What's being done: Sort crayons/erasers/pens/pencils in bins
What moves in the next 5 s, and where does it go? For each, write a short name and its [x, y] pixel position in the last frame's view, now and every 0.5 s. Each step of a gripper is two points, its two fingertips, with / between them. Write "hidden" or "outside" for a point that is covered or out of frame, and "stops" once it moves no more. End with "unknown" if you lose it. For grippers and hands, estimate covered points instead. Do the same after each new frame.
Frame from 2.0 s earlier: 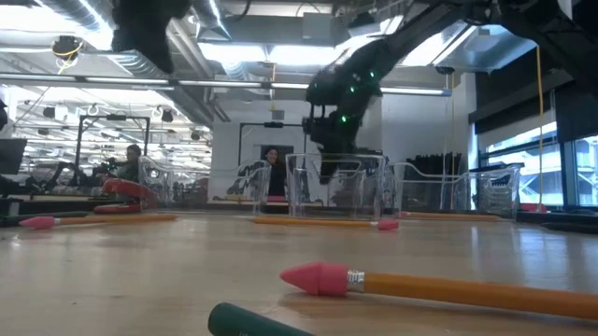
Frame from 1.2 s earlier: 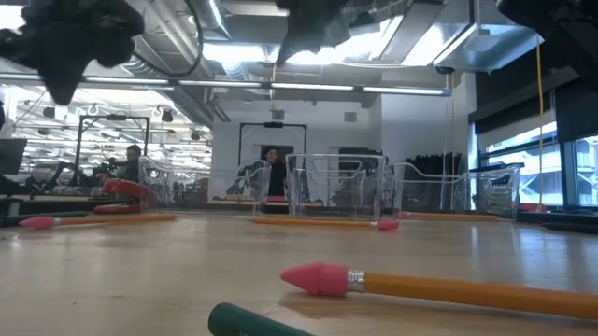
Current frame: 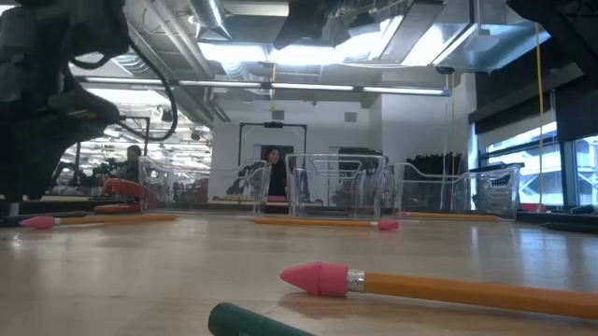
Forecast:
robot's left gripper: [13, 202]/[31, 199] [17, 213]/[34, 210] [11, 208]/[30, 205] [10, 210]/[28, 207] [4, 216]/[24, 214] [11, 213]/[31, 211] [8, 214]/[28, 211] [10, 214]/[30, 211] [8, 228]/[28, 227] [5, 229]/[14, 229] [12, 226]/[15, 226]

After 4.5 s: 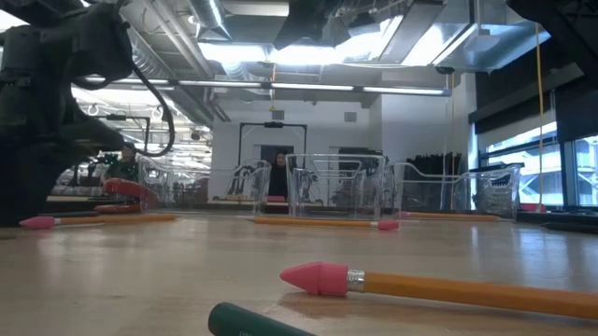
black pen: [50, 217] [48, 218] [47, 218] [65, 218] [88, 218] [88, 218] [88, 218] [88, 218] [88, 218] [90, 218] [95, 219]
yellow pencil with pink eraser cap: [98, 220] [98, 220] [98, 220] [107, 221] [119, 222] [121, 222] [123, 222] [124, 222] [124, 222] [124, 222] [155, 224]
robot's left gripper: [5, 229]/[14, 229] [12, 226]/[15, 226] [36, 207]/[39, 207] [50, 199]/[51, 199] [66, 186]/[67, 186] [71, 185]/[81, 179] [68, 203]/[80, 198] [72, 218]/[82, 214] [69, 226]/[79, 223] [43, 230]/[53, 228] [39, 228]/[48, 226]
robot's right gripper: [276, 44]/[277, 47] [276, 44]/[277, 47] [276, 44]/[277, 47] [276, 44]/[277, 47] [276, 44]/[277, 47] [276, 44]/[277, 47] [274, 13]/[272, 19] outside/[277, 0] stops

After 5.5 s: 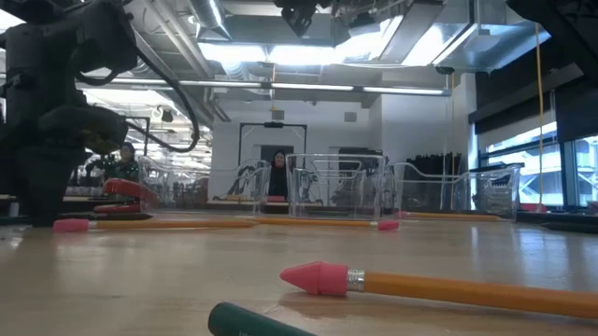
black pen: [91, 218] [91, 218] [102, 205] [127, 162] [162, 110] [192, 118] [207, 156] [208, 174] [210, 193] [211, 207] [211, 207]
green crayon: [260, 324] [260, 324] [260, 324] [264, 323] stops
robot's left gripper: [41, 230]/[45, 229] [43, 228]/[44, 228] [66, 211]/[67, 211] [91, 158]/[92, 158] [143, 108]/[144, 108] [177, 119]/[177, 119] [181, 164]/[181, 164] [183, 187]/[183, 188] [184, 194]/[184, 195] [185, 192]/[187, 194] [197, 126]/[199, 126]
robot's right gripper: outside/[277, 0] outside/[277, 1] outside/[277, 1] outside/[278, 1] outside/[278, 1] outside/[278, 1] [278, 26]/[276, 31] [276, 40]/[277, 44] [276, 40]/[276, 44] [276, 41]/[277, 44] [286, 47]/[286, 51]

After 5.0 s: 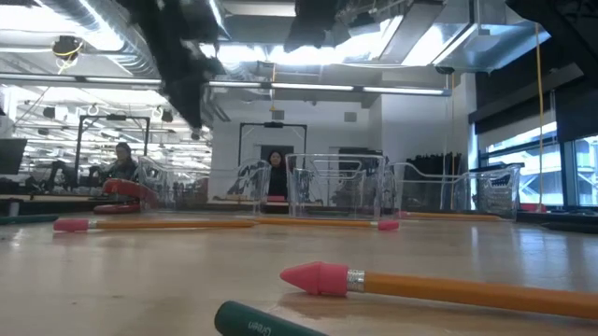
robot's left gripper: [197, 126]/[199, 126] [182, 83]/[183, 81] [158, 56]/[157, 52] [150, 39]/[146, 34] [147, 34]/[143, 28] stops
robot's right gripper: [286, 47]/[286, 51] [323, 52]/[321, 57] [360, 89]/[358, 95] [362, 97]/[362, 102] [383, 145]/[381, 148] [387, 200]/[384, 200] [384, 167]/[383, 172] [391, 206]/[386, 207] [385, 216]/[381, 214] [382, 224]/[378, 223] [381, 231]/[377, 229]

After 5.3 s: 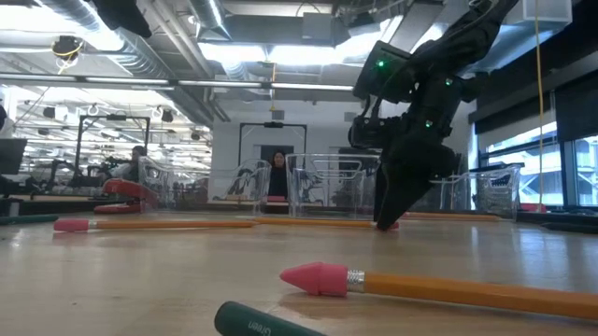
yellow pencil with pink eraser cap: [325, 222] [325, 222] [325, 222] [328, 222] [317, 205] [317, 167] [336, 123] [378, 127] [419, 138] [449, 153] [442, 163]
robot's left gripper: [149, 36]/[146, 29] [149, 36]/[146, 29] [149, 36]/[146, 29] [149, 35]/[146, 29] [149, 35]/[146, 29] [149, 35]/[146, 29] [150, 35]/[147, 29] [162, 24]/[159, 18] [169, 16]/[167, 9] stops
robot's right gripper: [380, 231]/[377, 229] [382, 232]/[381, 231] [383, 232]/[382, 232] [381, 225]/[381, 225] [371, 206]/[371, 207] [366, 168]/[367, 170] [378, 115]/[378, 117] [423, 121]/[423, 121] [460, 136]/[461, 135] [481, 149]/[482, 148] [472, 157]/[473, 156]

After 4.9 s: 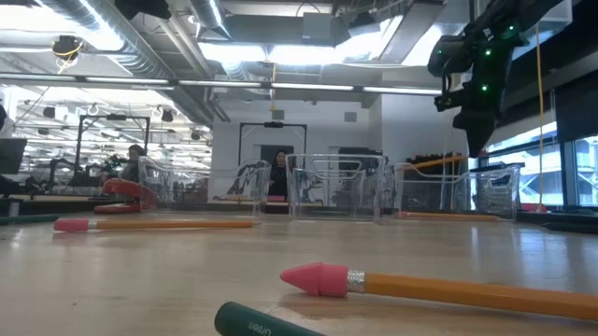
yellow pencil with pink eraser cap: [442, 161] [441, 173] [439, 186] [441, 200] [448, 210] stops
robot's left gripper: [169, 16]/[167, 9] [169, 16]/[167, 9] [169, 16]/[167, 9] [169, 16]/[167, 9] [169, 16]/[167, 9] [151, 36]/[150, 29] [110, 99]/[117, 92] [58, 152]/[71, 147] [53, 178]/[65, 175] [35, 203]/[47, 203] [20, 211]/[32, 212]
robot's right gripper: [472, 156]/[473, 155] [470, 159]/[470, 158] [469, 178]/[469, 177] [467, 187]/[467, 186] [470, 184]/[469, 179] [433, 148]/[434, 146] [392, 93]/[390, 96] [385, 55]/[380, 63] [393, 23]/[383, 37] stops

